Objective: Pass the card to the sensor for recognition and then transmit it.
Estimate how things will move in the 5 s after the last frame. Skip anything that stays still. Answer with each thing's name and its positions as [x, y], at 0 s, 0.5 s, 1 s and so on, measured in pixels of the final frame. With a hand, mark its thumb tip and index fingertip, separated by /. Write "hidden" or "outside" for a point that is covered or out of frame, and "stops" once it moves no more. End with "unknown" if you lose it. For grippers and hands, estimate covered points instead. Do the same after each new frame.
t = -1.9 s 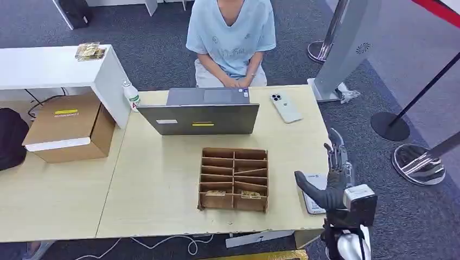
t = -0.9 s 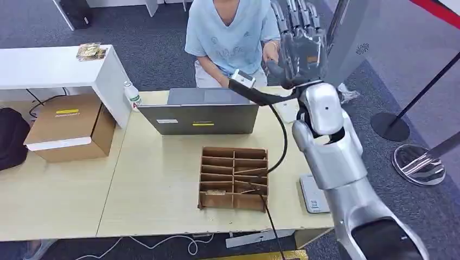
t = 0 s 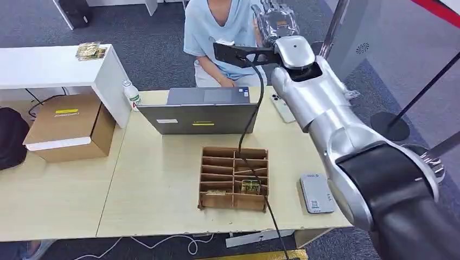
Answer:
gold card: hidden hidden hidden [270, 24] [287, 75] [305, 125] [316, 154] [321, 161] [323, 160] [318, 158] [316, 158]
robot hand: [263, 36]/[254, 7] [262, 37]/[260, 19] [262, 29]/[264, 19] [267, 23]/[270, 16] [290, 72]/[290, 65] [312, 122]/[311, 115] [324, 149]/[322, 143] [330, 156]/[327, 151] [331, 155]/[328, 150] [327, 153]/[324, 148] [324, 153]/[322, 148]
human hand on the left: [232, 83]/[234, 89] [233, 83]/[234, 89] [233, 83]/[234, 89] [233, 83]/[234, 89] [234, 83]/[235, 89] [234, 83]/[236, 89] [236, 83]/[238, 88] [239, 83]/[242, 88] [240, 83]/[244, 88] [238, 84]/[242, 88] [235, 84]/[237, 90]
human hand on the right: [257, 24]/[262, 20] [258, 32]/[263, 29] [260, 34]/[265, 32] [261, 33]/[266, 30] [261, 47]/[262, 50] [260, 62]/[257, 70] [248, 76]/[244, 83] [242, 82]/[239, 87] [243, 83]/[240, 88] [243, 84]/[240, 89] [239, 84]/[237, 90]

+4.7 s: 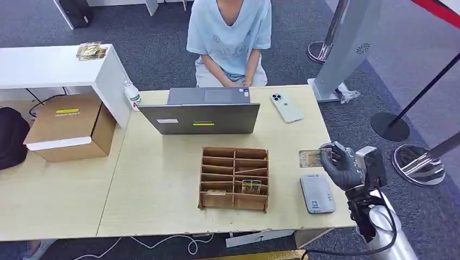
gold card: [316, 158] [317, 159] [317, 162] [316, 166] [316, 172] [318, 176] [317, 178] [316, 180] [315, 182] [314, 185] [320, 187]
robot hand: [323, 152]/[321, 147] [325, 153]/[323, 148] [325, 157]/[323, 151] [323, 161]/[321, 156] [324, 167]/[321, 162] [325, 171]/[323, 166] [324, 174]/[321, 169] [322, 176]/[320, 171] [321, 178]/[319, 172] [321, 180]/[318, 174] [326, 182]/[324, 176]
human hand on the left: [237, 84]/[240, 89] [233, 85]/[234, 91] stops
human hand on the right: [242, 84]/[240, 90] [237, 85]/[236, 91] stops

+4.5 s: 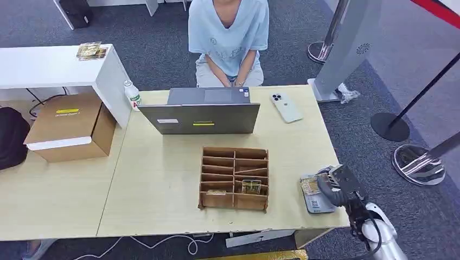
gold card: [314, 185] [320, 187] [325, 189] [328, 191] [323, 192] [319, 191] [319, 189] [323, 180] [320, 153] [316, 121] [311, 89]
robot hand: [321, 180]/[318, 174] [326, 182]/[324, 176] [332, 184]/[329, 178] [334, 185]/[332, 180] [329, 186]/[328, 180] [323, 184]/[324, 179] [323, 184]/[324, 178] [328, 175]/[328, 170] [324, 150]/[322, 144] [317, 122]/[314, 114] [309, 93]/[306, 84]

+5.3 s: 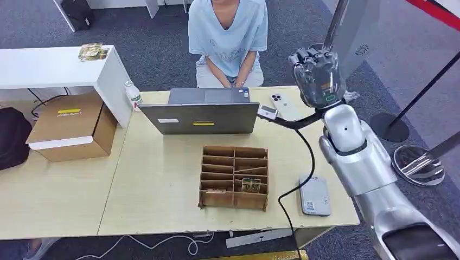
gold card: [299, 61] hidden hidden hidden hidden hidden [277, 67] [277, 69] [263, 60] [236, 74] hidden
robot hand: [296, 69]/[292, 58] [282, 47]/[273, 36] [278, 49]/[272, 37] [278, 53]/[273, 42] [278, 55]/[274, 45] [273, 55]/[272, 37] [266, 53]/[276, 12] [279, 48]/[303, 10] [313, 95]/[344, 65] [304, 170]/[343, 147] [279, 177]/[317, 144]
human hand on the right: [234, 85]/[233, 92] [234, 85]/[233, 92] [232, 80]/[230, 87] [256, 80]/[258, 88] [277, 79]/[275, 89] [280, 76]/[273, 88] [280, 73]/[271, 87] [282, 74]/[271, 88] [267, 61]/[256, 67] [240, 69]/[236, 78] [233, 84]/[232, 91]

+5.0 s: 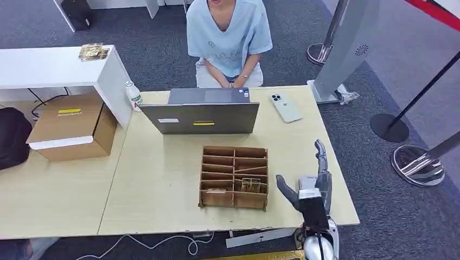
robot hand: [279, 177]/[317, 144] [264, 171]/[287, 132] [299, 194]/[318, 154] [331, 215]/[346, 173] [313, 208]/[324, 163] [295, 208]/[303, 163] [277, 208]/[281, 164] [263, 204]/[265, 171] [257, 205]/[256, 174] [254, 210]/[251, 174] [251, 209]/[248, 177]

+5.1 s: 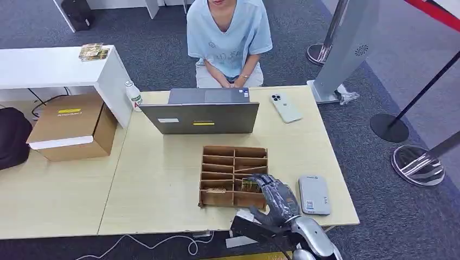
dark gold card: [251, 186] [252, 189] [252, 190] [254, 194] [257, 198] [256, 194] stops
gold card: [216, 192] [216, 190] [218, 183] stops
robot hand: [252, 208]/[248, 178] [253, 205]/[247, 187] [254, 203]/[249, 190] [254, 201]/[252, 192] [254, 199]/[254, 194] [254, 202]/[253, 193] [254, 205]/[250, 177] [255, 206]/[255, 168] [265, 198]/[266, 160] [276, 191]/[277, 153] [279, 184]/[279, 150]

